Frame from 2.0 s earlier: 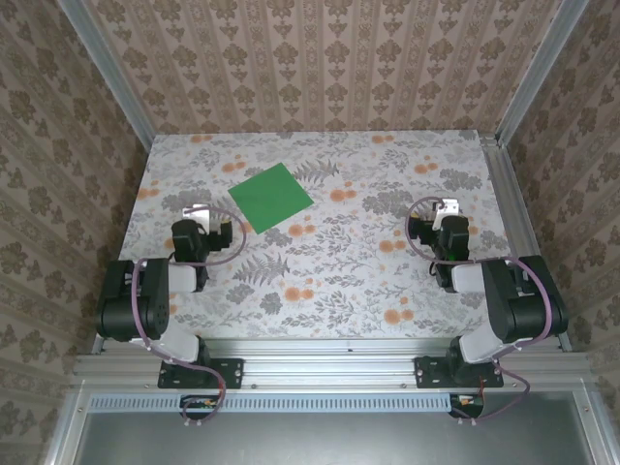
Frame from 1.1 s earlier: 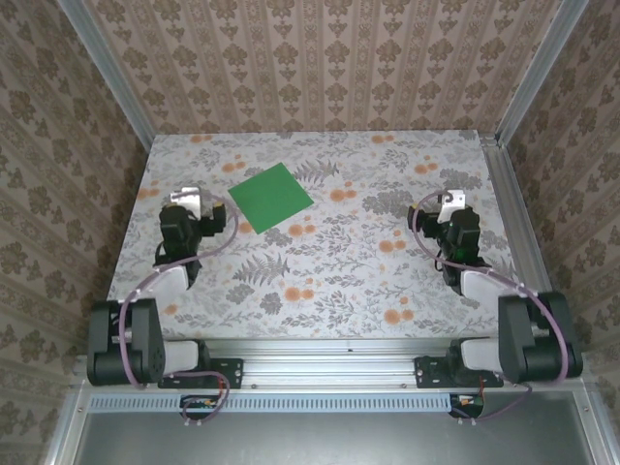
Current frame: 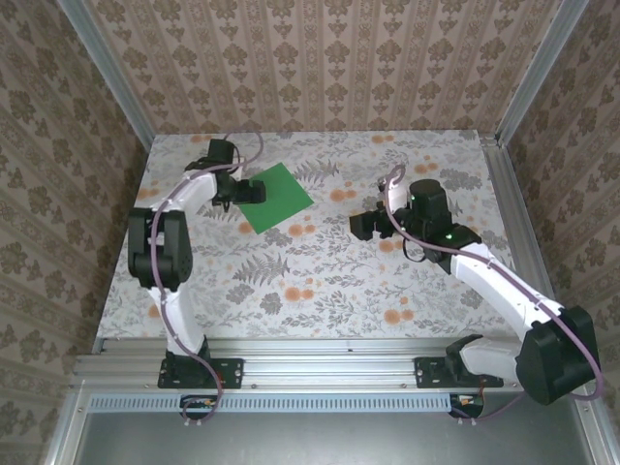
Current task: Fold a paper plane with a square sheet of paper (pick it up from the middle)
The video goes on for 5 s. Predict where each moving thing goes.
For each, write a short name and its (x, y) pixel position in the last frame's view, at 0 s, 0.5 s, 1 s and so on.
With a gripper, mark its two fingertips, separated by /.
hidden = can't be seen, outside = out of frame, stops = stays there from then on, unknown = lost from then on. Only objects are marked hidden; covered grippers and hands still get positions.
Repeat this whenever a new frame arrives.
green paper sheet: (270, 198) (270, 198) (273, 199) (289, 220) (300, 235) (300, 235) (300, 235) (304, 235) (320, 235) (326, 235) (326, 235)
robot's left gripper: (229, 200)/(258, 198) (240, 203)/(268, 204) (248, 209)/(277, 210) (260, 236)/(291, 233) (282, 252)/(313, 241) (239, 222)/(270, 210) (222, 235)/(251, 223) (222, 234)/(250, 223) (223, 239)/(251, 227) stops
robot's right gripper: (350, 218)/(376, 206) (332, 217)/(359, 207) (329, 215)/(357, 207) (333, 224)/(361, 217) (344, 224)/(373, 221) (316, 226)/(345, 231) (278, 248)/(309, 254) (284, 256)/(315, 261) (318, 257)/(350, 260) (349, 254)/(383, 257) (309, 224)/(340, 239)

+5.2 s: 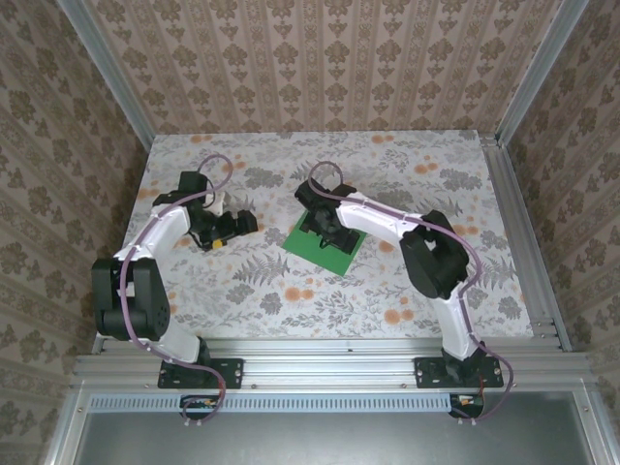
green paper sheet: (326, 235) (326, 235) (332, 254) (334, 260) (334, 260) (332, 259) (332, 257) (331, 256) (330, 254) (313, 242) (323, 255)
robot's left gripper: (226, 243)/(254, 232) (228, 244)/(255, 233) (230, 246)/(258, 236) (238, 246)/(266, 237) (241, 255)/(269, 245) (242, 255)/(269, 245) (242, 257)/(269, 247) (245, 262)/(272, 252) (245, 259)/(273, 250) (236, 233)/(264, 223) (264, 239)/(289, 231)
robot's right gripper: (314, 231)/(343, 246) (313, 241)/(344, 251) (324, 265)/(355, 255) (323, 261)/(354, 253) (320, 260)/(349, 255) (317, 263)/(345, 257) (318, 262)/(342, 257) (322, 260)/(339, 256) (326, 253)/(334, 251) (309, 232)/(316, 233) (325, 254)/(331, 257)

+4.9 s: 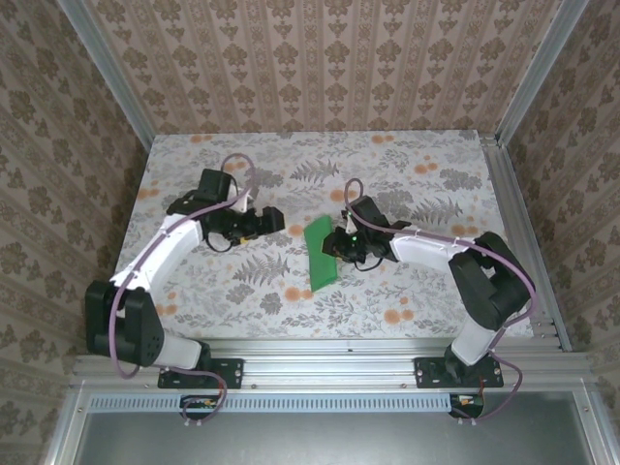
robot's left gripper: (257, 235)/(283, 227) (278, 244)/(301, 237) (297, 247)/(315, 242) (302, 249)/(318, 245) (302, 252)/(317, 248) (307, 252)/(318, 249) (313, 258)/(321, 256) (314, 262)/(321, 260) stops
robot's right gripper: (323, 251)/(329, 253) (330, 259)/(338, 262) (333, 260)/(342, 264) (332, 259)/(342, 264) (331, 259)/(342, 264) (331, 259)/(343, 264) (331, 260)/(342, 265) (331, 260)/(342, 265) (329, 259)/(342, 265) (338, 253)/(354, 259) (328, 250)/(332, 252)

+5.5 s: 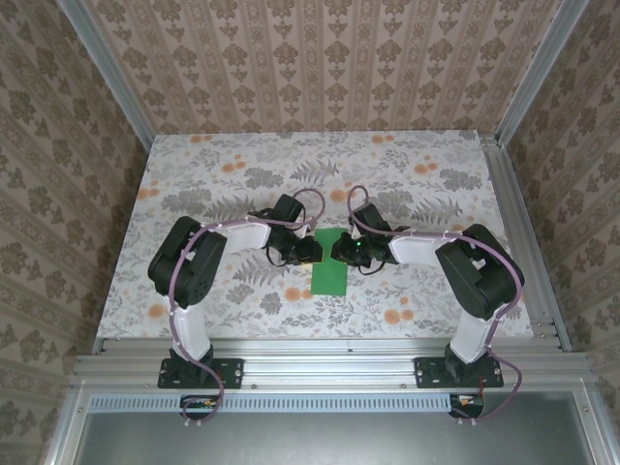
robot's right gripper: (332, 256)/(336, 257) (337, 258)/(340, 259) (334, 249)/(336, 250) (336, 247)/(339, 248) (349, 238)/(351, 239) (339, 236)/(341, 237) (340, 234)/(342, 235) (354, 227)/(356, 228) (331, 248)/(334, 249) (335, 262)/(337, 263) (336, 273)/(338, 273)

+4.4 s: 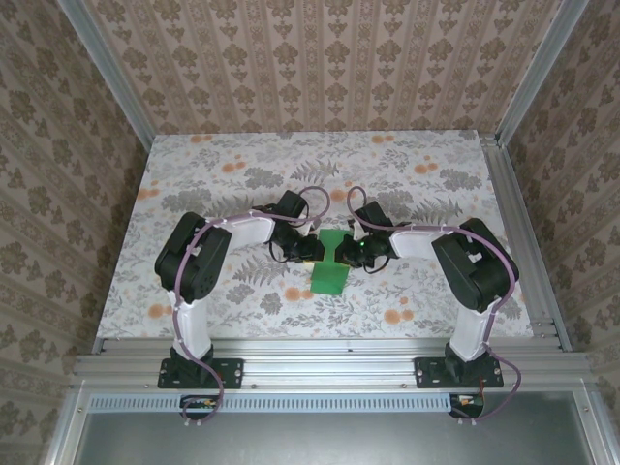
robot's right gripper: (335, 261)/(337, 262) (335, 270)/(338, 271) (340, 279)/(342, 280) (325, 281)/(328, 282) (332, 289)/(335, 290) (337, 290)/(340, 291) (324, 286)/(326, 287) (331, 300)/(334, 301) (332, 283)/(335, 284) (335, 269)/(337, 270) (349, 264)/(352, 265)

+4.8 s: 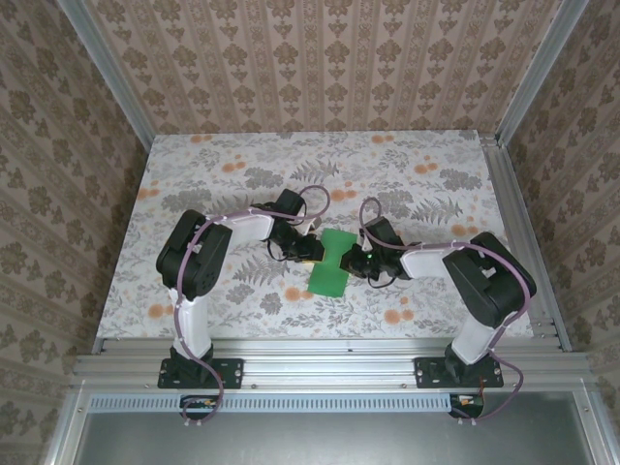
green paper sheet: (332, 263) (331, 263) (331, 264) (331, 264) (331, 264) (331, 264) (331, 266) (330, 266) (326, 268) (322, 270) (321, 271)
robot's right gripper: (341, 266)/(344, 267) (344, 252)/(346, 253) (341, 244)/(343, 246) (356, 237)/(358, 238) (336, 254)/(339, 255) (332, 278)/(334, 279) (332, 293)/(335, 294) (336, 308)/(339, 308) (347, 275)/(355, 279) (343, 267)/(353, 273) (335, 265)/(345, 272)

